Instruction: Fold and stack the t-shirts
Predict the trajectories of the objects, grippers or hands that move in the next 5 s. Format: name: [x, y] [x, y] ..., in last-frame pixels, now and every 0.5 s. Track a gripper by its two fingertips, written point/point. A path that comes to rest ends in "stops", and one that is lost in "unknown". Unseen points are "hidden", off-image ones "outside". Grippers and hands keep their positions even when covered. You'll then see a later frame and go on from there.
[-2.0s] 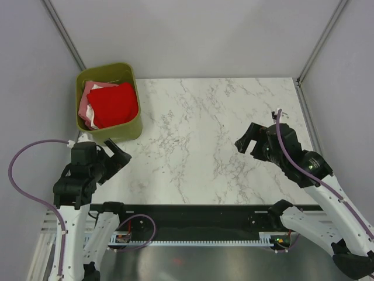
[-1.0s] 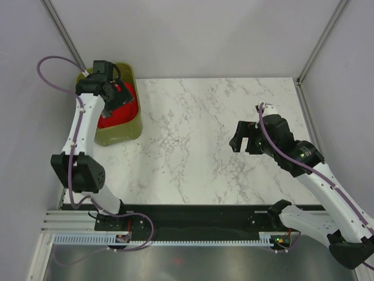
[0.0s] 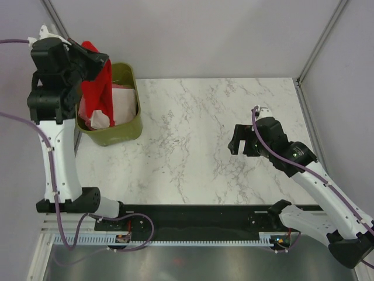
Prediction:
red t-shirt: [98, 87] [225, 129] [242, 114] [231, 122] [231, 122] [231, 122] [231, 122] [230, 123] [230, 124] [231, 124] [231, 121]
olive green bin: [109, 104] [109, 104] [109, 104] [108, 103] [105, 102] [99, 101] stops
white t-shirt: [112, 107] [111, 107] [111, 107] [111, 106] [107, 105] [102, 103] stops
pink t-shirt: [105, 104] [105, 104] [105, 104] [105, 104] [101, 102] [96, 100] stops
robot's left gripper: [109, 55]/[109, 55] [241, 90]/[241, 90] [179, 102]/[197, 91] [154, 132]/[170, 124] [118, 133]/[132, 122] [158, 131]/[176, 126] [177, 140]/[194, 137] [200, 142]/[216, 141] [206, 145]/[219, 145] [202, 148]/[202, 148] [165, 133]/[165, 133]
robot's right gripper: [230, 145]/[249, 146] [252, 139]/[273, 145] [257, 145]/[279, 150] [242, 150]/[262, 152] [242, 146]/[262, 148] [233, 137]/[246, 138] [226, 138]/[234, 139] [241, 121]/[241, 121] [244, 115]/[244, 115] [249, 114]/[249, 114] [256, 108]/[256, 108]

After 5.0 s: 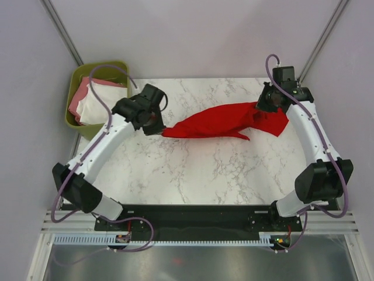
red t-shirt: [231, 121] [205, 121] [202, 113] [215, 161] [209, 166] [207, 165] [207, 166] [207, 166] [207, 166] [210, 161] [214, 158]
robot's left gripper: [161, 133]/[161, 133] [121, 103]/[121, 103] [83, 116]/[83, 116] [125, 121]/[125, 121] [141, 122]/[141, 122] [138, 118]/[138, 118] [133, 128]/[138, 125] [129, 126]/[137, 122] [132, 132]/[140, 127] [136, 144]/[145, 139] [141, 141]/[154, 135]
robot's right gripper: [257, 108]/[257, 108] [274, 67]/[274, 67] [304, 78]/[304, 78] [263, 99]/[263, 99] [250, 120]/[260, 126] [248, 162]/[256, 166] [245, 173]/[252, 176] [241, 176]/[247, 179] [244, 157]/[244, 157] [254, 96]/[254, 96] [259, 82]/[259, 82]

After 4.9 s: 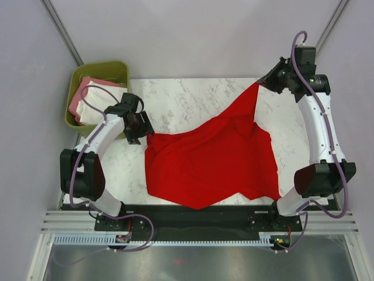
red t-shirt: [214, 158] [214, 159] [214, 161] [212, 153] [208, 110] [202, 86] [192, 140] [198, 134] [209, 125] [226, 147] [210, 149]
robot's left gripper: [140, 142]/[153, 136] [146, 133]/[158, 127] [148, 135]/[155, 132] [147, 121]/[147, 121] [123, 75]/[123, 75] [58, 77]/[58, 77] [103, 102]/[103, 102] [117, 99]/[117, 99] [112, 80]/[112, 80] [99, 126]/[99, 126] [131, 99]/[131, 99]
robot's right gripper: [259, 81]/[259, 81] [265, 87]/[265, 87] [264, 91]/[264, 91] [270, 85]/[270, 85] [301, 20]/[301, 20] outside [307, 75]/[307, 75] [287, 85]/[287, 85] [315, 55]/[315, 55] outside [287, 54]/[287, 54]

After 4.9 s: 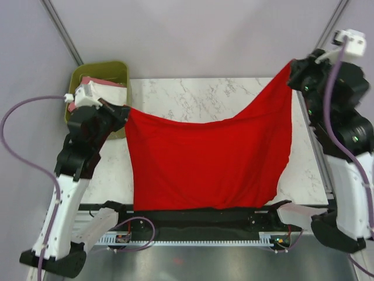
red t-shirt: [212, 157] [202, 87] [218, 93] [207, 134] [204, 148] [203, 149] [202, 147] [201, 144] stops
robot's left gripper: [128, 106]/[128, 106] [124, 32]/[124, 32] [137, 89]/[137, 89] [140, 151]/[140, 151] [143, 170]/[143, 170] [140, 172]/[140, 172] [138, 170]/[138, 170] [138, 166]/[138, 166] [139, 164]/[139, 164] [133, 161]/[145, 150] [134, 171]/[145, 158]
robot's right gripper: [295, 60]/[295, 60] [301, 5]/[301, 5] [298, 54]/[298, 54] [293, 141]/[293, 141] [276, 165]/[276, 165] [266, 149]/[266, 149] [259, 131]/[259, 131] [257, 121]/[257, 121] [253, 115]/[253, 115] [242, 107]/[255, 109] [264, 155]/[272, 160]

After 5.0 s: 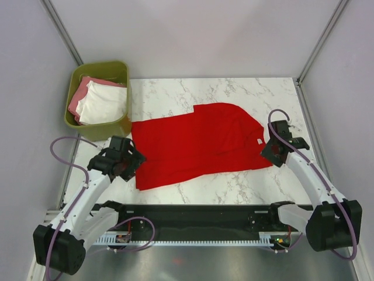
red t-shirt: [201, 143] [201, 143] [202, 145] [204, 145] [206, 144] [216, 138] [215, 132] [218, 132] [230, 111] [230, 136] [222, 85]
robot's left gripper: [135, 172]/[145, 160] [137, 179]/[147, 166] [143, 186]/[151, 174] [150, 194]/[159, 184] [156, 189]/[158, 187] [163, 166]/[163, 166] [153, 143]/[153, 143] [151, 152]/[151, 152] [137, 106]/[137, 106] [134, 104]/[134, 104] [139, 54]/[139, 54]
robot's right gripper: [264, 157]/[272, 162] [260, 160]/[267, 165] [271, 157]/[271, 157] [273, 155]/[273, 155] [274, 154]/[274, 154] [282, 155]/[282, 155] [280, 154]/[280, 154] [286, 147]/[286, 147] [323, 93]/[323, 93] [329, 85]/[329, 85] [307, 42]/[307, 42]

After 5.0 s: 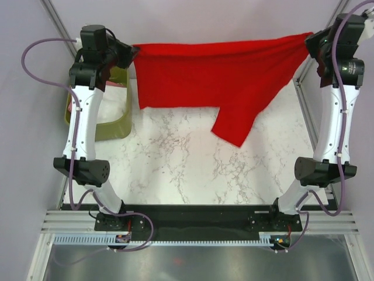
red t-shirt: [221, 80] [217, 82] [214, 129] [212, 136] [214, 143] stops
olive green bin: [99, 101] [99, 101] [100, 105] [102, 111] [103, 112] [102, 111] [96, 99] [94, 95] stops
white t-shirt: [102, 103] [102, 103] [103, 107] [105, 114] [106, 115] [105, 114] [99, 101] [97, 97] stops
pink t-shirt: [96, 100] [96, 100] [97, 103] [99, 110] [99, 110] [98, 110] [92, 98] [90, 94] stops
robot's left gripper: [138, 49]/[138, 49] [145, 93]/[145, 93] [149, 140]/[149, 140] [149, 154]/[149, 154] [144, 160]/[152, 152] [141, 160]/[150, 149] [134, 145]/[142, 136] [135, 120]/[146, 109] [145, 155]/[157, 147] [146, 156]/[158, 149] [149, 150]/[160, 144]
robot's right gripper: [310, 38]/[310, 38] [291, 86]/[291, 86] [280, 146]/[280, 146] [283, 162]/[283, 162] [283, 168]/[288, 176] [277, 154]/[283, 161] [260, 134]/[267, 139] [251, 129]/[258, 133] [217, 147]/[224, 149] [183, 170]/[188, 170] [181, 172]/[185, 172]

